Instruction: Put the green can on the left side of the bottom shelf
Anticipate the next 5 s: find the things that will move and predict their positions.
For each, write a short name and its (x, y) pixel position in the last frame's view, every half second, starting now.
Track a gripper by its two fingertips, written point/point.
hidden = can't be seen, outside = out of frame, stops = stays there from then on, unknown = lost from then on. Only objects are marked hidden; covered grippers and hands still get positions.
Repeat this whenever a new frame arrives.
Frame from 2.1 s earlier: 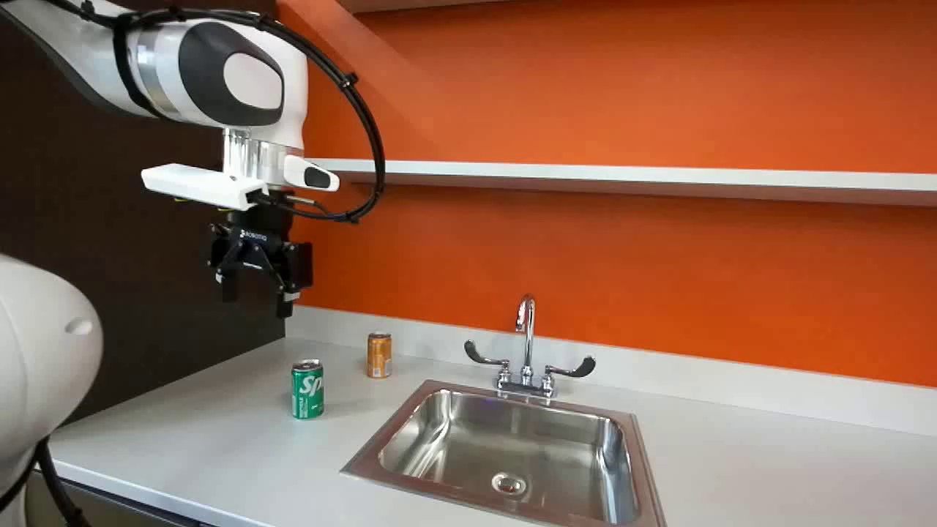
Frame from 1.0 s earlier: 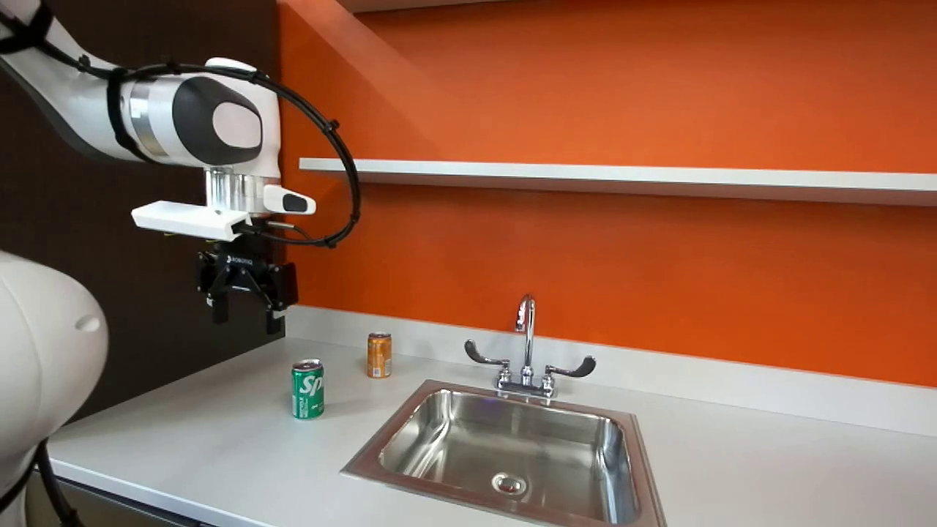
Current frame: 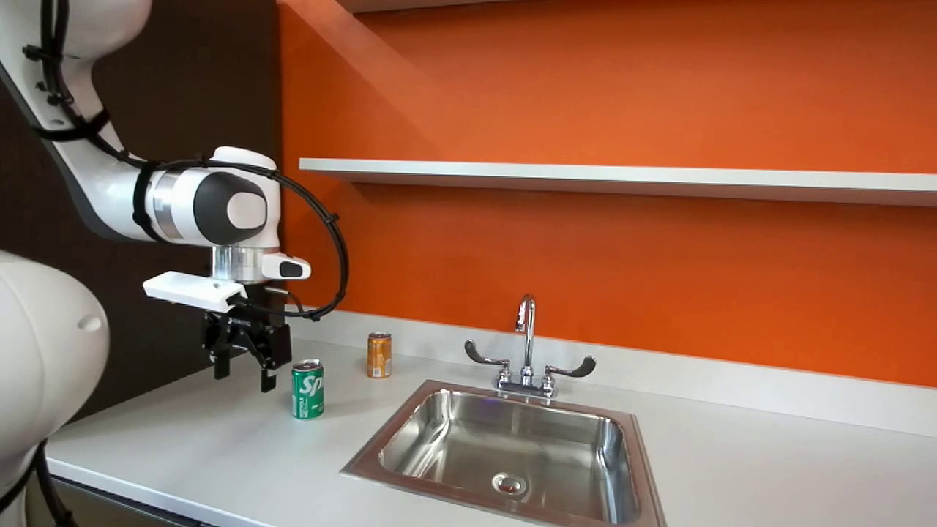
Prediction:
gripper: (270, 388)/(224, 378) (272, 409)/(228, 398) (281, 409)/(239, 399) (296, 404)/(256, 393) (307, 400)/(270, 388) (317, 392)/(283, 380) (323, 386)/(290, 374) (325, 385)/(292, 372) (319, 385)/(296, 376) (319, 384)/(297, 376) (321, 365)/(299, 358)

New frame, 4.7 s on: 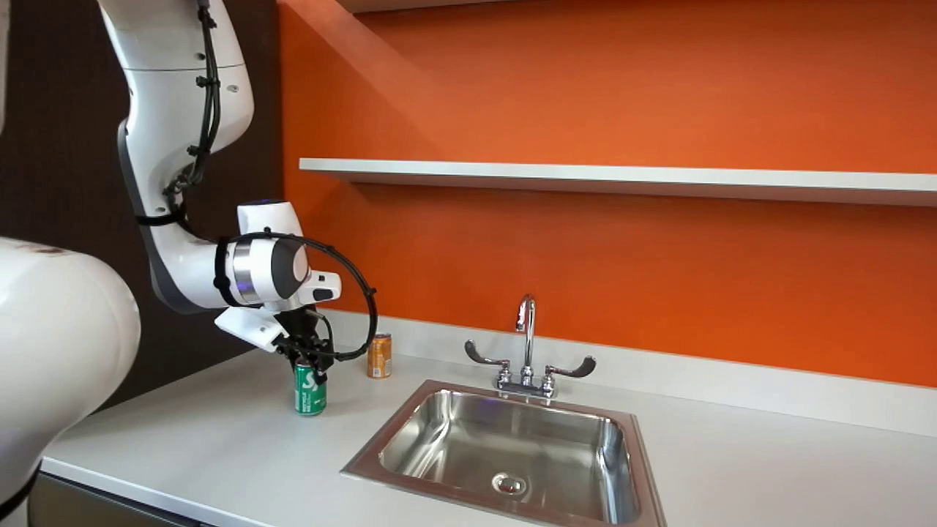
green soda can: (310, 386) (303, 363) (286, 329) (273, 288) (281, 224) (300, 178) (320, 132) (340, 98) (361, 110) (369, 119) (369, 126)
gripper: (321, 380)/(299, 372) (316, 358)/(294, 351) (288, 332)/(266, 326) (288, 283)/(267, 276) (291, 213)/(270, 208) (295, 141)/(274, 137) (321, 91)/(300, 88) (352, 89)/(331, 89) (374, 102)/(354, 102) (382, 111)/(363, 112) (378, 118)/(360, 120)

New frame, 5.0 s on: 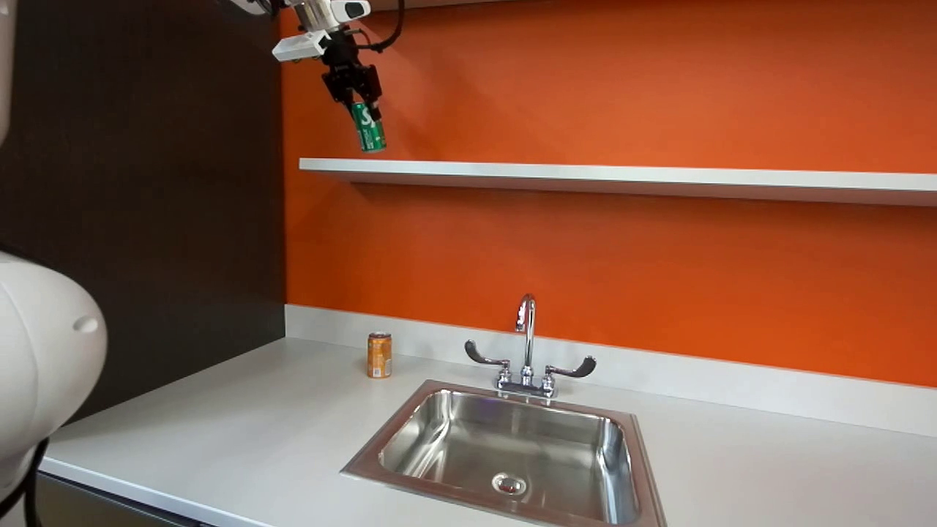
green soda can: (369, 126) (374, 133) (378, 138) (385, 139) stops
gripper: (378, 118)/(360, 120) (383, 125)/(365, 126) (387, 130)/(369, 131) (393, 129)/(372, 131) (397, 128)/(372, 130) (392, 126)/(366, 127) (385, 119)/(359, 120) (364, 120)/(331, 123) (358, 144)/(314, 149) (355, 188)/(306, 193) (349, 254)/(296, 254)

